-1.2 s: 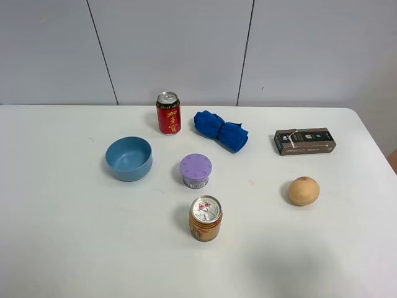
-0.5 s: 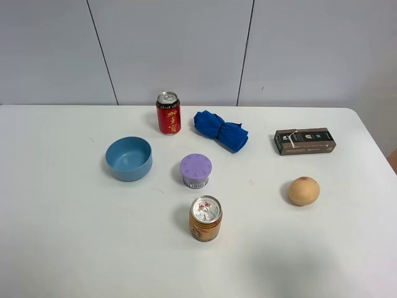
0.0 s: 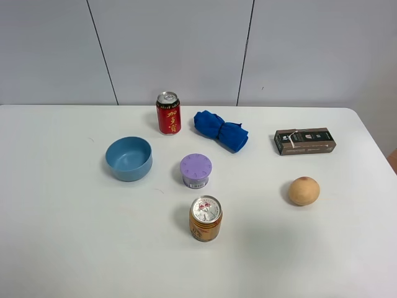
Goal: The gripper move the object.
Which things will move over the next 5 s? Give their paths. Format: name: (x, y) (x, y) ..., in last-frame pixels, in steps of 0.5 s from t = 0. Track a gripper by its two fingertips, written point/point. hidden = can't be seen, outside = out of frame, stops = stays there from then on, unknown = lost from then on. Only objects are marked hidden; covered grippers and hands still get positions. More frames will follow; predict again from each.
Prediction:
round yellow-orange peach: (304, 191) (304, 191) (304, 191) (304, 191) (305, 192) (308, 193) (299, 187) (236, 144) (174, 101) (133, 112) (114, 123)
black robot gripper: outside (367, 161)/(396, 159) (333, 162)/(384, 160) (303, 177)/(350, 175) (286, 191)/(327, 187) (287, 198)/(325, 192) (290, 191)/(310, 182) (224, 152)/(243, 135) (159, 113)/(175, 88) (117, 134)/(132, 104) (99, 150)/(113, 116)

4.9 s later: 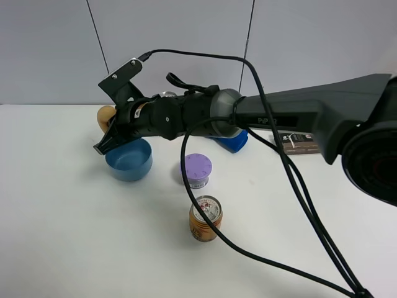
round yellow-orange peach: (115, 123) (114, 122) (124, 140) (133, 157) stops
black robot gripper: (99, 151)/(114, 116) (98, 150)/(112, 115) (99, 152)/(101, 124) (102, 153)/(92, 132) (153, 150)/(138, 123) (265, 89)/(269, 52) outside outside outside outside outside

